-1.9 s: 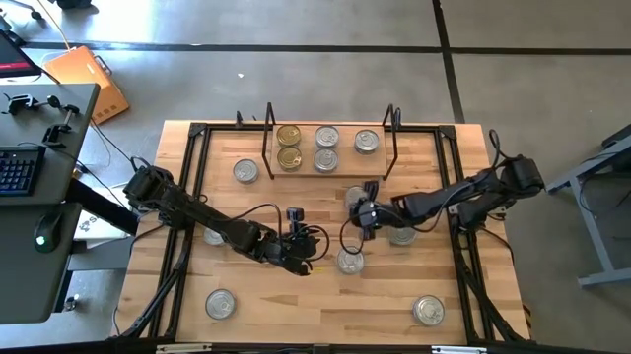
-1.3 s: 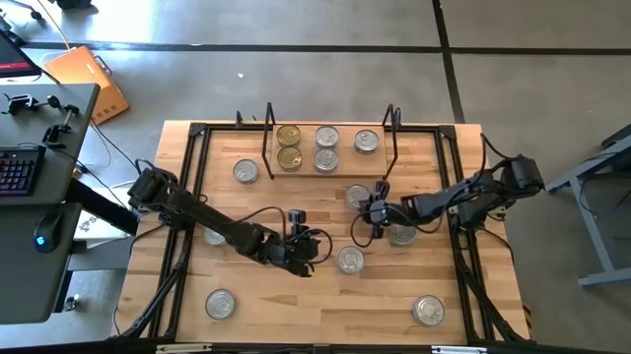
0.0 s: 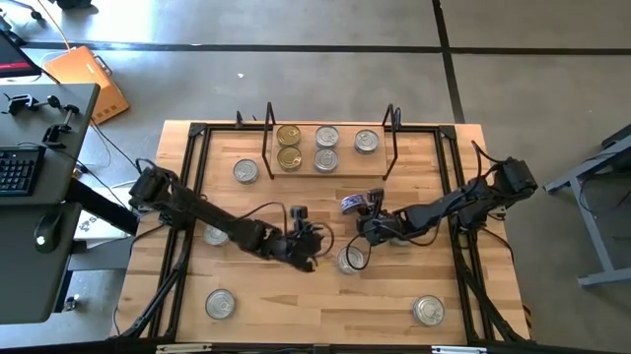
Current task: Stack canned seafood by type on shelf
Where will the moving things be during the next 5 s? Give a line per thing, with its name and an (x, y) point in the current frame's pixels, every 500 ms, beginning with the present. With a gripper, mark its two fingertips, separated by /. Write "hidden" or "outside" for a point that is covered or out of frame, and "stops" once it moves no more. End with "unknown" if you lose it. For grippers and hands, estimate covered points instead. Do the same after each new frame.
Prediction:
blue-labelled silver can: (353, 204) (360, 203) (367, 202) (365, 210) (357, 225) (347, 226) (343, 224) (343, 224) (340, 221) stops
robot's left gripper: (323, 227)/(324, 234) (349, 210)/(350, 221) (358, 192)/(361, 206) (367, 202)/(368, 210) (356, 221)/(356, 229) (337, 222)/(336, 228) (337, 223)/(335, 228) (336, 225)/(334, 230) (334, 226)/(333, 231) stops
robot's right gripper: (358, 210)/(358, 210) (363, 222)/(363, 222) (372, 236)/(372, 236) (371, 243)/(371, 243) (368, 266)/(365, 252) (358, 249)/(354, 246) (350, 233)/(343, 235) (344, 232)/(338, 233) (344, 228)/(341, 228) (346, 232)/(342, 229) (341, 226)/(337, 223)

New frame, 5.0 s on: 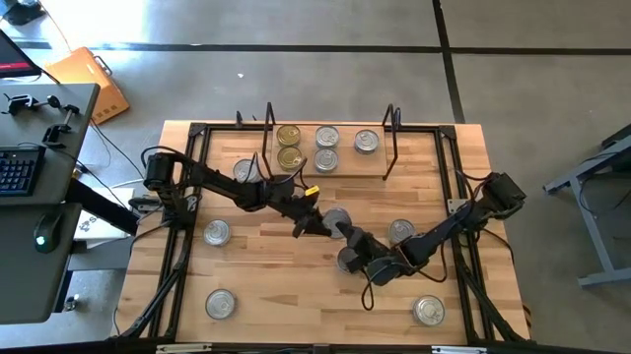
blue-labelled silver can: (336, 222) (337, 221) (347, 223) (355, 196) (362, 168) (363, 167) stops
robot's left gripper: (332, 230)/(331, 234) (334, 223)/(332, 231) (335, 201)/(334, 210) (327, 201)/(328, 220) (309, 212)/(313, 231) (308, 212)/(313, 231) (308, 212)/(313, 231) (306, 213)/(311, 232) (308, 214)/(313, 233) (328, 228)/(330, 247) (337, 248)/(334, 265)
robot's right gripper: (341, 226)/(337, 223) (340, 226)/(339, 224) (350, 236)/(349, 232) (349, 195)/(350, 189) (361, 175)/(363, 168) (363, 183)/(366, 169) (366, 175)/(372, 162) (358, 191)/(363, 178) (363, 250)/(362, 237) (391, 261)/(392, 248) (384, 272)/(384, 259)

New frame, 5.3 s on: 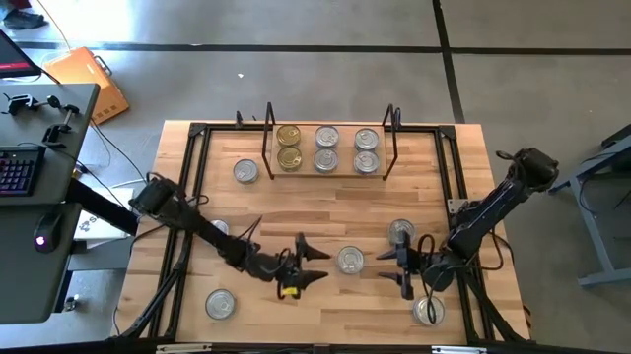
silver pull-tab can: (401, 233) (401, 233) (400, 233) (392, 230) (369, 218) (335, 225) (310, 229) (315, 226) (317, 226) (314, 223) (311, 219)
robot's left gripper: (331, 257)/(329, 273) (336, 254)/(333, 273) (339, 248)/(336, 267) (337, 257)/(332, 275) (337, 250)/(335, 269) (313, 235)/(313, 253) (304, 237)/(304, 248) (305, 233)/(306, 237) (319, 233)/(319, 243) (318, 237)/(318, 238) (312, 233)/(312, 233)
robot's right gripper: (376, 274)/(376, 260) (388, 270)/(389, 252) (396, 249)/(398, 235) (391, 240)/(392, 239) (365, 228)/(365, 228) (328, 227)/(328, 227) (307, 241)/(307, 241) (310, 247)/(310, 247) (341, 257)/(341, 257) (345, 273)/(345, 273) (345, 274)/(345, 274)

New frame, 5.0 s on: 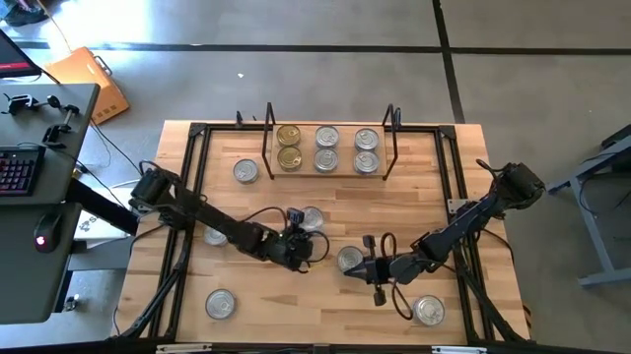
silver pull-tab can: (311, 219) (302, 184) (293, 149) (289, 134) stops
robot's left gripper: (312, 233)/(312, 233) (309, 202)/(309, 202) (299, 146)/(299, 146) (296, 139)/(296, 139) (294, 136)/(294, 136) (296, 137)/(296, 137) (294, 138)/(294, 138) (294, 136)/(295, 139) (302, 132)/(305, 138) (336, 176)/(336, 183) (326, 229)/(327, 235)

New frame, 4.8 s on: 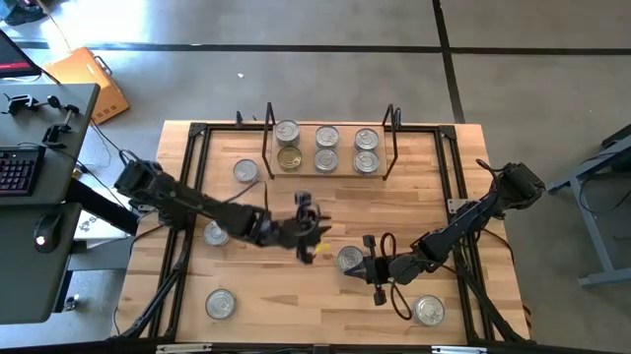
blue-labelled silver can: (220, 304) (220, 304) (220, 304) (220, 304) (235, 295) (254, 283) (272, 272) (275, 268) (277, 267) (284, 261) (296, 253)
robot's left gripper: (332, 216)/(332, 222) (323, 239)/(324, 243) (323, 247)/(324, 251) (301, 263)/(301, 268) (227, 300)/(229, 303) (222, 290)/(222, 291) (280, 256)/(280, 256) (273, 276)/(273, 276) (268, 274)/(266, 285) (277, 267)/(277, 267) (300, 260)/(300, 260)
robot's right gripper: (345, 273)/(345, 273) (345, 273)/(345, 273) (339, 263)/(339, 263) (332, 252)/(332, 252) (329, 248)/(329, 248) (328, 248)/(328, 248) (328, 248)/(328, 248) (329, 248)/(329, 248) (329, 248)/(329, 248) (332, 257)/(332, 257) (332, 261)/(331, 256)

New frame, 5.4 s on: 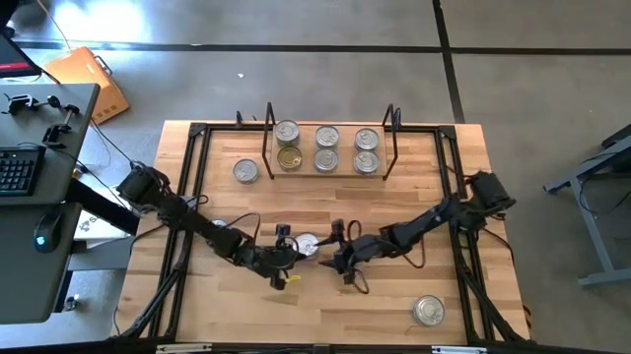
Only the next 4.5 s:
blue-labelled silver can: (306, 246) (310, 240) (322, 225) (351, 164) (357, 151) (362, 139) stops
robot's left gripper: (305, 256)/(305, 256) (310, 254)/(310, 254) (309, 244)/(309, 248) stops
robot's right gripper: (319, 263)/(316, 247) (313, 254)/(309, 242) (326, 242)/(324, 235) (349, 172)/(351, 165) (358, 145)/(360, 138) (361, 142)/(363, 135) (362, 140)/(365, 132) (362, 143)/(365, 133) (362, 146)/(367, 133) (362, 149)/(367, 135)

